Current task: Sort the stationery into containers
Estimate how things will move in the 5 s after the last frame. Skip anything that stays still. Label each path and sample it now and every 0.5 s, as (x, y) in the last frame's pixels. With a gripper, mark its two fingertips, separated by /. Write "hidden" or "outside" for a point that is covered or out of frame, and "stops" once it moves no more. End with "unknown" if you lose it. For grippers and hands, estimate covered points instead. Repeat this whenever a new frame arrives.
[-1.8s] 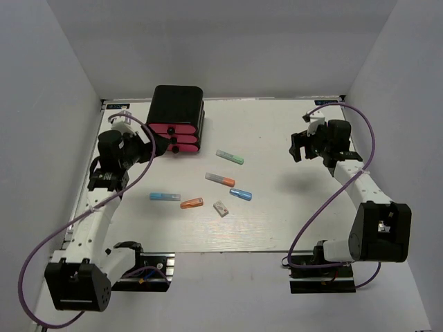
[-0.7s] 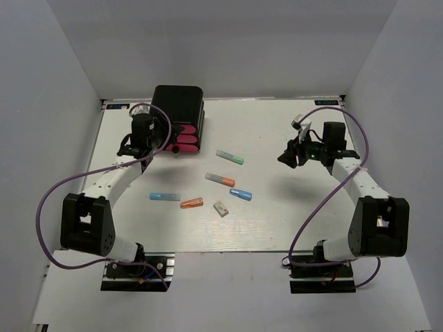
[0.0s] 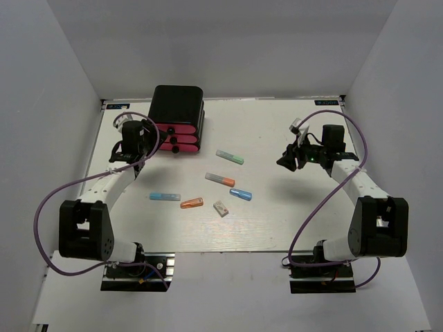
green highlighter: (230, 157) (230, 157) (230, 157) (230, 157) (230, 157) (230, 156) (228, 147) (201, 133) (180, 127) (169, 129) hidden
robot's left gripper: (157, 143)/(166, 133) (162, 137)/(169, 129) (168, 133)/(172, 129) (167, 145)/(171, 141) (163, 157)/(173, 148) (153, 168)/(165, 160) (155, 188)/(165, 176) (157, 195)/(166, 181) (157, 197)/(166, 183) (158, 205)/(167, 190) (157, 206)/(166, 189)
robot's right gripper: (277, 161)/(283, 154) (277, 163)/(282, 156) (276, 165)/(282, 158) (265, 169)/(269, 160) (236, 150)/(242, 140) (229, 160)/(233, 151) (232, 158)/(234, 154) (201, 127)/(202, 121) (173, 125)/(174, 120) (169, 133)/(172, 123) (180, 122)/(185, 108)

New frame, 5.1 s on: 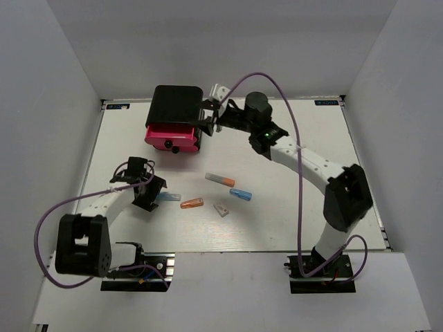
blue highlighter: (165, 196) (166, 199) (168, 197) (164, 151) (162, 126) (167, 127) (169, 129) stops
orange and grey highlighter: (220, 180) (220, 180) (220, 180) (220, 180) (220, 180) (220, 180) (220, 179) (220, 178) (211, 156) (181, 124) (167, 125)
robot's left gripper: (157, 204)/(165, 188) (160, 202)/(164, 195) (164, 200)/(168, 196) (158, 148)/(161, 144) (157, 121)/(159, 116) (157, 129)/(163, 116) (155, 115)/(156, 114) (158, 159)/(166, 150) (169, 167)/(172, 163) (170, 163)/(173, 159) (170, 159)/(173, 155)
robot's right gripper: (189, 122)/(195, 106) (218, 147)/(225, 131) (227, 158)/(237, 139) (230, 163)/(231, 161) (230, 169)/(232, 162) (224, 170)/(228, 157) (219, 183)/(222, 169) (221, 180)/(222, 175) (215, 154)/(216, 149) (181, 130)/(182, 124) (167, 129)/(169, 117)

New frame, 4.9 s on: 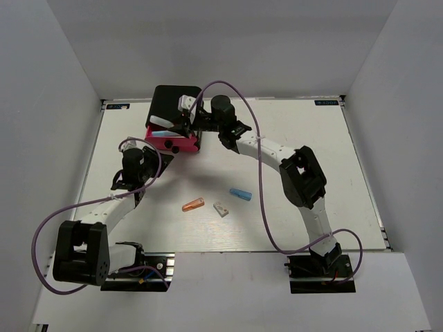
small translucent blue cutter: (241, 194) (241, 194) (241, 194) (241, 194) (241, 194) (241, 194) (241, 194) (241, 194) (240, 193) (217, 159) (193, 138)
robot's left gripper: (169, 160)/(172, 156) (172, 153)/(173, 151) (175, 135)/(176, 134) (178, 134)/(180, 131) (180, 143)/(185, 134) (182, 139)/(185, 134) (180, 149)/(183, 144) (174, 163)/(182, 152) (162, 166)/(174, 159) (165, 183)/(177, 179) (170, 194)/(182, 190)
robot's right gripper: (168, 128)/(169, 121) (171, 124)/(173, 118) (223, 123)/(223, 123) (241, 143)/(241, 143) (243, 144)/(243, 144) (243, 146)/(244, 145) (241, 165)/(244, 156) (243, 194)/(244, 181) (241, 199)/(242, 187) (229, 179)/(229, 174) (189, 138)/(189, 132)

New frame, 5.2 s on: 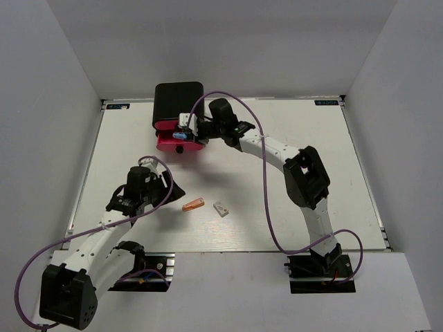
small translucent orange cutter: (193, 205) (193, 205) (193, 205) (193, 205) (193, 207) (205, 167) (188, 138) (177, 129) (177, 131) hidden hidden
robot's left gripper: (172, 197)/(184, 192) (177, 203)/(191, 199) (188, 190)/(202, 191) (193, 197)/(207, 203) (195, 199)/(200, 201) (203, 162)/(209, 161) (177, 134)/(179, 129) (165, 127)/(166, 121) (167, 132)/(168, 126) (168, 136)/(172, 122) (174, 122)/(174, 122)
robot's right gripper: (184, 139)/(184, 133) (184, 138)/(185, 128) (208, 129)/(210, 124) (245, 136)/(250, 126) (250, 140)/(257, 128) (250, 156)/(260, 137) (254, 152)/(254, 152) stops

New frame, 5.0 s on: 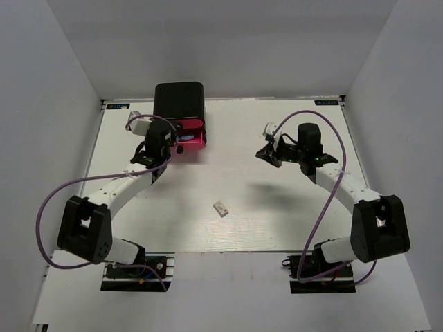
robot's left gripper: (174, 122)/(174, 122) (175, 164)/(175, 164) (173, 165)/(173, 165) (171, 152)/(171, 152) (171, 151)/(173, 143) (171, 149)/(175, 137) (175, 146)/(176, 144) (176, 149)/(182, 145) (179, 150)/(188, 146) (179, 148)/(187, 144) (179, 146)/(184, 143)
robot's right gripper: (256, 155)/(256, 154) (256, 157)/(257, 156) (256, 158)/(257, 156) (257, 158)/(258, 156) (257, 158)/(258, 157) (257, 160)/(258, 158) (258, 160)/(259, 158) (258, 162)/(259, 160) stops

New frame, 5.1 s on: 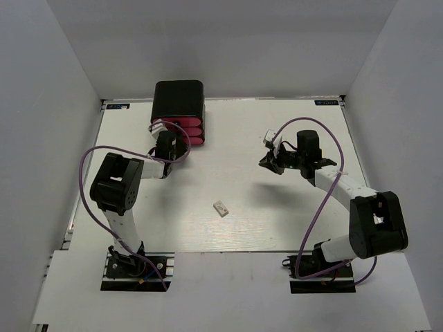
white eraser: (221, 208) (221, 208) (221, 208) (221, 208) (221, 208) (219, 204) (208, 183) (189, 146) stops
robot's left gripper: (179, 146)/(184, 143) (177, 152)/(182, 149) (172, 164)/(181, 159) (164, 162)/(175, 157) (156, 174)/(166, 167) (156, 181)/(166, 173) (157, 185)/(166, 177) (158, 186)/(166, 179) (161, 185)/(168, 178) (173, 187)/(173, 186) (181, 169)/(182, 165)
robot's right gripper: (259, 163)/(260, 162) (259, 164)/(260, 162) (254, 183)/(257, 164) (237, 217)/(229, 198) (226, 213)/(218, 195) (223, 214)/(216, 200) (209, 185)/(206, 173) (192, 148)/(190, 134) (192, 150)/(190, 135) (220, 145)/(220, 145) (233, 150)/(233, 150)

